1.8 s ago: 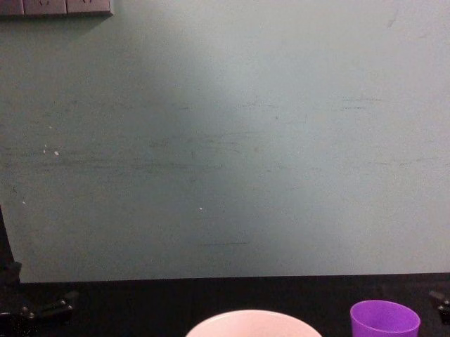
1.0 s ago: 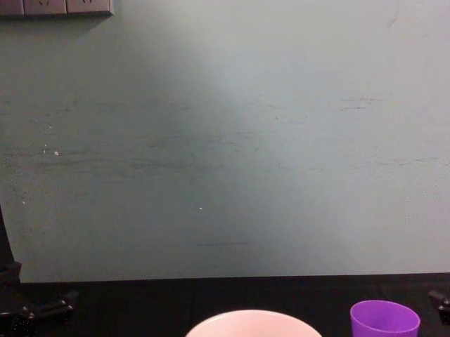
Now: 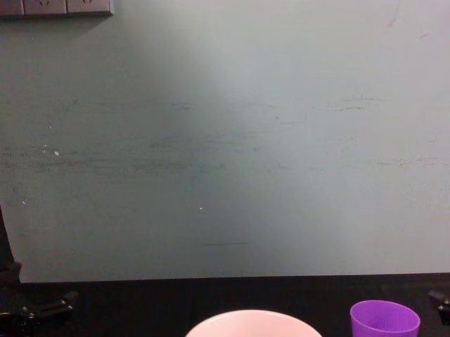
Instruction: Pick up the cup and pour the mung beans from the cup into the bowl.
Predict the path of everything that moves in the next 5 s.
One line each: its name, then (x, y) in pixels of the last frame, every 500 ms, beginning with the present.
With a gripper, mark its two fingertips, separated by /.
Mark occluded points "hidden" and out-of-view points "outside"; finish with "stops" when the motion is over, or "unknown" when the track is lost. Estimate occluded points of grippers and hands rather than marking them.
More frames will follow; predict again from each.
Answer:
purple plastic cup: (385, 324) (385, 324) (385, 324) (385, 324) (384, 324) (383, 324) (382, 324) (381, 324) (381, 324) (392, 300) (418, 239)
right gripper: (432, 296)/(449, 270) outside outside (397, 336)/(436, 318) (386, 336)/(428, 316) (368, 334)/(416, 313) (350, 332)/(403, 310) (345, 332)/(397, 309) (349, 332)/(395, 311) (363, 301)/(406, 283) (393, 221)/(435, 210)

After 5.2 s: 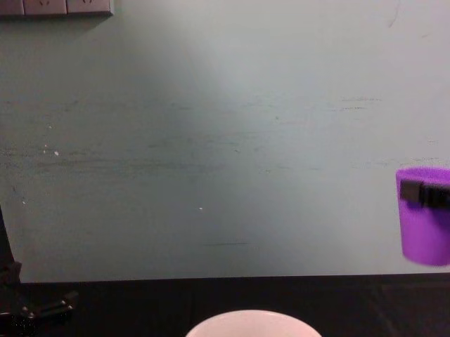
purple plastic cup: (429, 215) (431, 201) (434, 187) stops
right gripper: (404, 190)/(447, 181) (407, 174)/(449, 167) (411, 159)/(449, 154) stops

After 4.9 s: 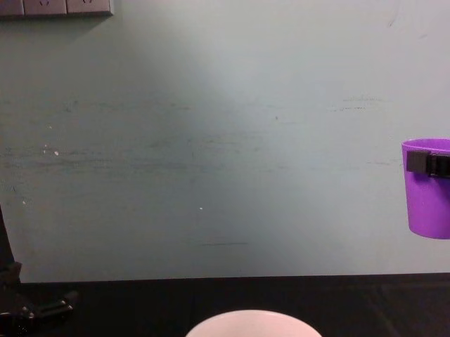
purple plastic cup: (434, 188) (434, 188) (434, 188) (434, 188) (434, 188) (434, 188) (434, 188) (434, 188) (434, 188) (430, 187) (391, 194)
right gripper: (411, 161)/(449, 155) (411, 161)/(449, 155) (411, 161)/(449, 155) (411, 161)/(449, 155) (411, 161)/(449, 155) (411, 161)/(449, 155) (411, 161)/(449, 155) (411, 161)/(449, 155) (411, 161)/(449, 155) (406, 161)/(447, 156) (361, 173)/(404, 162)

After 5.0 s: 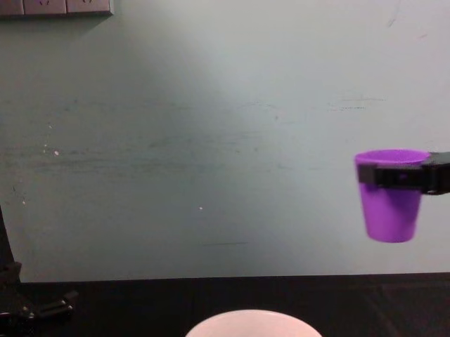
purple plastic cup: (391, 194) (360, 227) (347, 254) (335, 259) (323, 263) (312, 266) (309, 264) (306, 261) (305, 252) (302, 243) (315, 234)
right gripper: (361, 173)/(404, 162) (327, 220)/(366, 191) (317, 273)/(334, 220) (308, 280)/(318, 226) (299, 287)/(302, 233) (292, 293)/(288, 238) (295, 294)/(281, 239) (297, 295)/(274, 240) (301, 290)/(268, 242) (304, 284)/(262, 244) (311, 272)/(280, 220)

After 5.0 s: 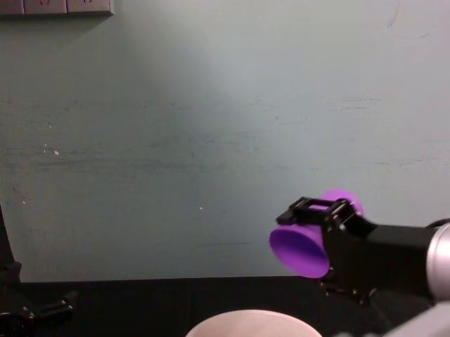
purple plastic cup: (315, 234) (342, 211) (367, 225) (375, 230) (376, 235) (383, 266) (382, 307) (385, 319) (383, 325) stops
right gripper: (311, 272)/(280, 220) (317, 232)/(335, 176) (336, 218)/(379, 193) (346, 211)/(390, 200) (347, 217)/(391, 204) (357, 250)/(398, 234) (356, 302)/(396, 282) (358, 326)/(398, 304) (356, 336)/(394, 312) (353, 336)/(389, 308) (358, 323)/(396, 294)

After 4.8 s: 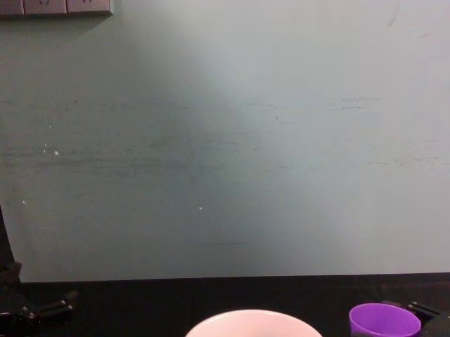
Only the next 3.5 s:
right gripper: (351, 336)/(387, 306) (368, 302)/(409, 276) (386, 267)/(432, 246) (403, 240)/(449, 223) (415, 244)/(449, 227) (428, 249)/(449, 231) stops

